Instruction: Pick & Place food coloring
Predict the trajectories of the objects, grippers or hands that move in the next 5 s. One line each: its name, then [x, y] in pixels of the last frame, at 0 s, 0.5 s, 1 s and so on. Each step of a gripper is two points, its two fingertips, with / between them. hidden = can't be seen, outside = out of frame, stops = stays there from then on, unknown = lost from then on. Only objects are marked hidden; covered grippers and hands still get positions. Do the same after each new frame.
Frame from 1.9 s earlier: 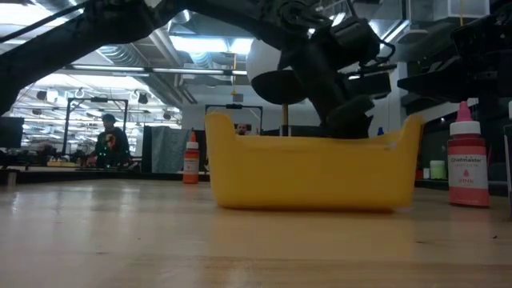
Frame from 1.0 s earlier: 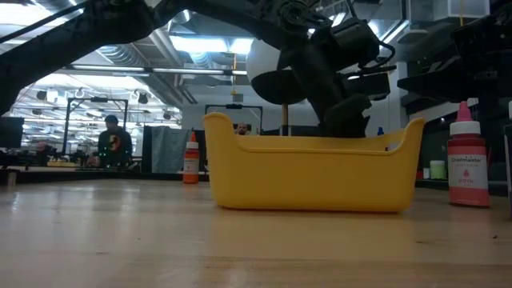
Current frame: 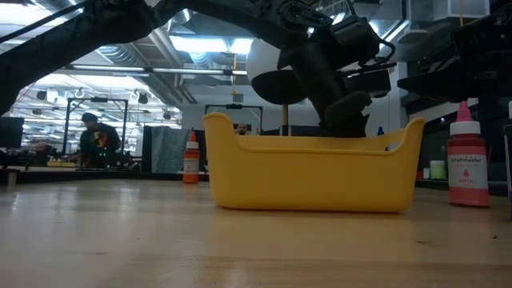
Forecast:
small green food coloring bottle: hidden hidden hidden hidden hidden [274, 30] [250, 62] [244, 82] [244, 102] [244, 130] [245, 147]
robot's left gripper: [368, 166]/[368, 166] [368, 166]/[369, 166] [367, 149]/[367, 149] [358, 120]/[358, 120] [323, 60]/[323, 60] [268, 12]/[268, 12] [256, 56]/[256, 56] [244, 58]/[244, 58] [258, 76]/[258, 76] [256, 108]/[256, 108] [251, 136]/[251, 136]

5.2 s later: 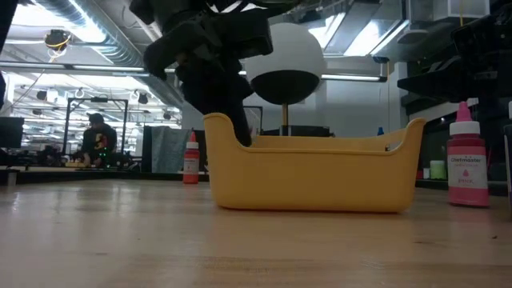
robot's left gripper: [249, 142]/[249, 142] [258, 138]/[258, 138] [249, 149]/[249, 149] [250, 149]/[248, 149] [248, 136]/[246, 135] [163, 42]/[161, 39] outside outside outside outside outside

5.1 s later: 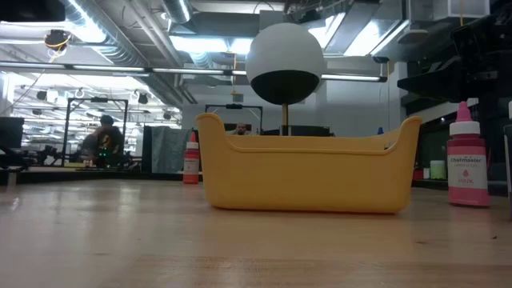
yellow food coloring bottle: hidden hidden [34, 22] [119, 33] [203, 44] [241, 82] [244, 119] [243, 139] [243, 142] stops
robot's left gripper: outside outside outside outside [233, 20]/[225, 10] [244, 50]/[235, 42] [251, 87]/[241, 81] [249, 110]/[238, 106] [249, 111]/[235, 105] [239, 75]/[227, 68] [229, 23]/[224, 20]

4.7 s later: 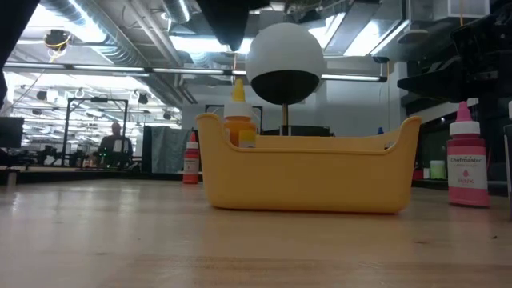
orange-red food coloring bottle: [191, 159] [191, 159] [191, 159] [191, 159] [191, 159] [191, 159] [190, 159] [191, 156] [199, 109] [197, 62] [236, 30]
robot's left gripper: [235, 52]/[224, 47] [218, 16]/[217, 15] [186, 58]/[188, 57] [192, 115]/[195, 114] [194, 138]/[196, 135] [196, 148]/[197, 145] [192, 155]/[192, 154] [193, 152]/[192, 151] [202, 100]/[201, 97] [195, 47]/[194, 41] [241, 8]/outside

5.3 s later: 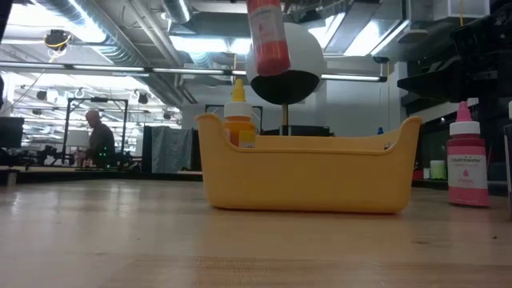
yellow food coloring bottle: [239, 142] [239, 142] [235, 141] [231, 141] [226, 143] stops
orange-red food coloring bottle: [266, 24] [272, 72] [269, 91] [266, 111] [258, 136] [257, 140] stops
robot's left gripper: [266, 3]/outside [275, 52]/[269, 42] [286, 81]/[278, 72] [281, 90]/[274, 82] [266, 116]/[256, 107] [262, 87]/[246, 69] [214, 15]/[204, 5] [170, 44]/[166, 37] [157, 72]/[155, 69] [139, 74]/[138, 73] [141, 85]/[139, 85]

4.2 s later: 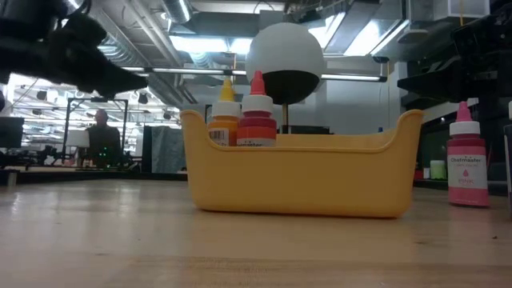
blue food coloring bottle: [381, 158] [381, 158] [381, 158] [381, 158] hidden hidden hidden hidden hidden [354, 95] [360, 81]
robot's right gripper: [398, 82]/[398, 82] [398, 82]/[398, 83] [398, 82]/[397, 82] [399, 68]/[398, 69] [380, 76]/[381, 84] [362, 138]/[371, 135] [380, 167]/[388, 162] [393, 167]/[401, 163] [385, 152]/[389, 151] [350, 85]/[351, 90] [355, 45]/[350, 60]

